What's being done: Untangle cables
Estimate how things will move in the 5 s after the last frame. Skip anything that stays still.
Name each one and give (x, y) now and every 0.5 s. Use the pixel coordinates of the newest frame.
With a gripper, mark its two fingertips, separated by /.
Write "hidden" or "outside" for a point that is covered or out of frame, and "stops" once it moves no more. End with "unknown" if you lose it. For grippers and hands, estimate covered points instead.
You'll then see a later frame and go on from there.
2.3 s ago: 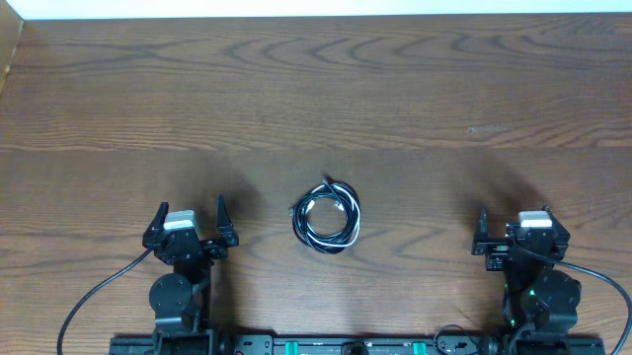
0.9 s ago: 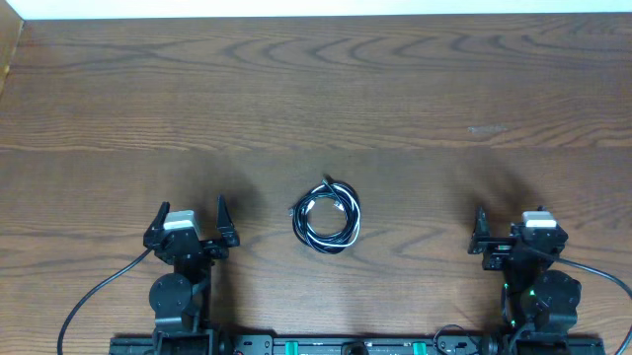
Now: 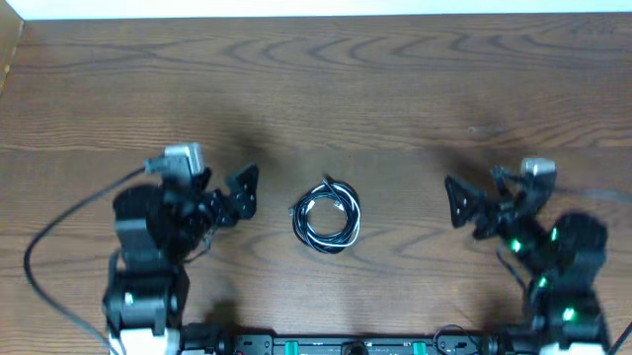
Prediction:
robot's left gripper: (212, 169)/(256, 168) (252, 177)/(286, 176) (244, 210)/(278, 208) (235, 214)/(271, 210) (251, 222)/(284, 222) (268, 225)/(301, 231) (283, 217)/(303, 213) (304, 224)/(324, 218) (298, 221)/(318, 214) (292, 228)/(311, 220) (291, 232)/(310, 224)
robot's right gripper: (446, 176)/(488, 170) (413, 160)/(440, 165) (365, 217)/(400, 197) (337, 205)/(369, 187) (338, 206)/(362, 193) (357, 189)/(388, 182) (357, 192)/(387, 185) stops

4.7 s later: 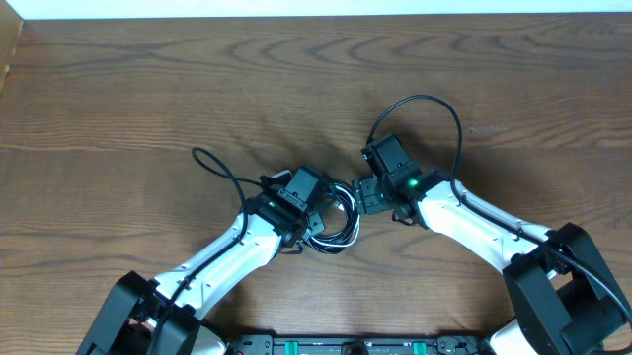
black cable: (329, 217) (333, 216) (335, 217) (329, 219) (323, 222) (322, 218) (344, 181) (364, 158) (375, 191) (379, 193) (380, 187)
white cable: (331, 215) (335, 218) (337, 222) (329, 226) (321, 230) (318, 226) (338, 190) (357, 167) (371, 196) stops
robot's left gripper: (292, 227)/(311, 219) (299, 230)/(309, 226) (317, 209)/(321, 208) (333, 162)/(353, 168) (255, 178)/(269, 175) (246, 185)/(261, 180) (244, 194)/(260, 188) (243, 199)/(261, 192) (243, 200)/(261, 194) stops
robot's right gripper: (357, 194)/(390, 187) (358, 195)/(390, 188) (356, 195)/(390, 186) (364, 189)/(399, 181) (348, 208)/(376, 192) (328, 212)/(349, 196) (339, 201)/(339, 201) (369, 70)/(369, 70) (350, 183)/(388, 166) (390, 138)/(437, 144) (372, 146)/(406, 141)

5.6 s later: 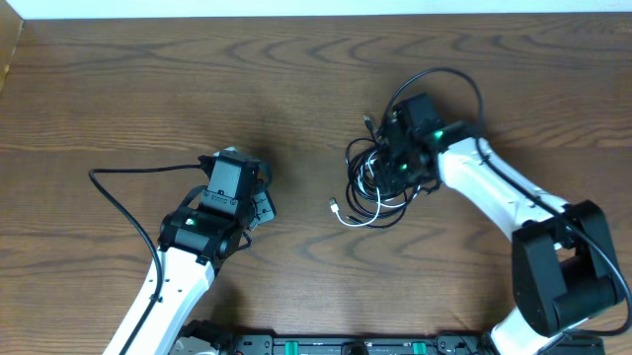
black cable: (382, 180) (381, 178) (367, 144) (332, 80) (341, 166) (341, 166) (341, 166) (340, 165) (338, 163) stops
white cable: (375, 193) (375, 191) (368, 161) (343, 96) (358, 172) (359, 174) (356, 175) (353, 175) (351, 171) (350, 166) (350, 165)
robot's right gripper: (375, 182)/(396, 176) (370, 190)/(374, 190) (356, 135)/(356, 135) (366, 108)/(374, 105) (357, 176)/(399, 161) (333, 167)/(358, 150) (327, 158)/(350, 149) (332, 162)/(351, 159) (345, 148)/(346, 149) (339, 153)/(339, 153) (367, 149)/(414, 143)

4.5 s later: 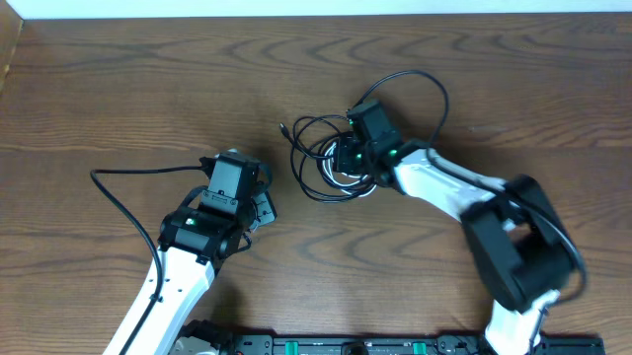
black cable: (336, 161) (335, 161) (333, 161) (335, 157) (361, 133) (377, 136) (386, 165) (392, 186) (394, 183) (394, 182) (388, 178)
white cable: (350, 167) (350, 165) (350, 165) (351, 159) (363, 120) (378, 126) (386, 155) (389, 177) (387, 180) (386, 181) (380, 179)
robot's left gripper: (241, 205)/(265, 197) (241, 205)/(265, 197) (241, 205)/(265, 197) (241, 206)/(265, 197) (241, 206)/(265, 197) (279, 192)/(301, 192) (290, 191)/(311, 192) (319, 174)/(340, 179) (324, 182)/(344, 187) (309, 188)/(330, 192) (309, 188)/(330, 193)
robot's right gripper: (338, 155)/(338, 155) (368, 144)/(410, 138) (350, 166)/(389, 164) (356, 147)/(356, 147) (374, 41)/(374, 41) (382, 53)/(382, 53) (452, 3)/(452, 3) (368, 99)/(408, 79) (404, 134)/(460, 122) (398, 202)/(426, 193) (395, 207)/(395, 207)

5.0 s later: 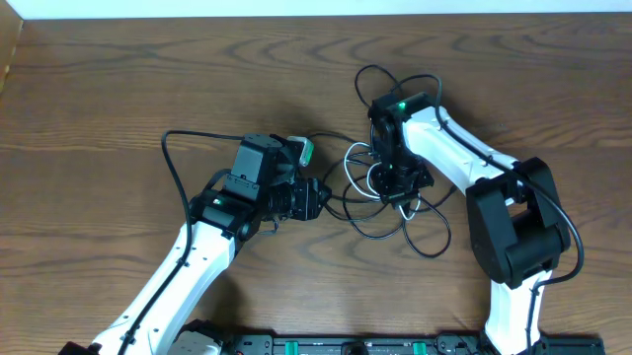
black cable: (387, 177) (359, 150) (347, 122) (375, 141) (441, 207) (446, 226) (426, 207) stops
white cable: (379, 178) (359, 134) (368, 95) (402, 102) (459, 145) (432, 148) (425, 158) (421, 180) (426, 182) stops
robot's left gripper: (309, 188)/(330, 193) (309, 188)/(330, 193) (309, 188)/(330, 193) (308, 189)/(329, 193) (307, 192)/(328, 196) (303, 202)/(324, 206) (303, 202)/(324, 206) (301, 204)/(325, 209) (351, 221)/(369, 239) (404, 227)/(419, 251) (402, 208)/(416, 230)
robot's right gripper: (394, 206)/(394, 206) (365, 63)/(365, 63) outside outside outside outside (349, 60)/(392, 54) (400, 110)/(453, 111) (413, 91)/(472, 88) (468, 69)/(541, 64) (435, 104)/(495, 87)

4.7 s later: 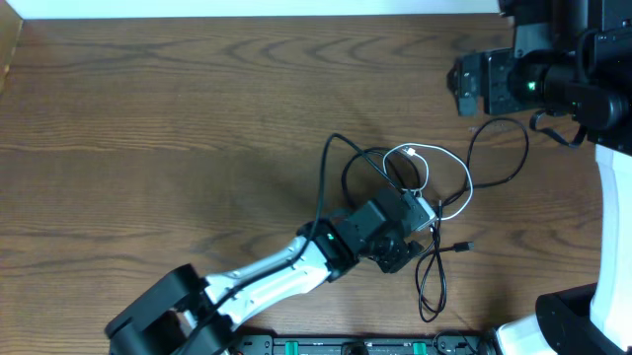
black cable: (426, 208) (426, 208) (430, 205) (379, 175) (329, 144) (319, 138) stops
white cable: (426, 182) (426, 182) (430, 179) (389, 143) (349, 107) (341, 100) stops
robot's left gripper: (405, 223)/(422, 247) (406, 205)/(417, 222) (406, 207)/(407, 209) (312, 132)/(314, 133) (310, 162)/(328, 170) (325, 201)/(337, 208) (346, 224)/(358, 232) (339, 219)/(351, 227) (315, 202)/(328, 210) (300, 182)/(314, 189) (299, 183)/(313, 189)
robot's right gripper: (446, 83)/(512, 71) (434, 109)/(493, 91) (431, 109)/(490, 91) (430, 113)/(489, 94) (386, 160)/(434, 138) (348, 118)/(381, 99) (326, 108)/(357, 97) (322, 121)/(354, 112) (332, 121)/(364, 115) (325, 119)/(345, 116) (336, 122)/(342, 121)

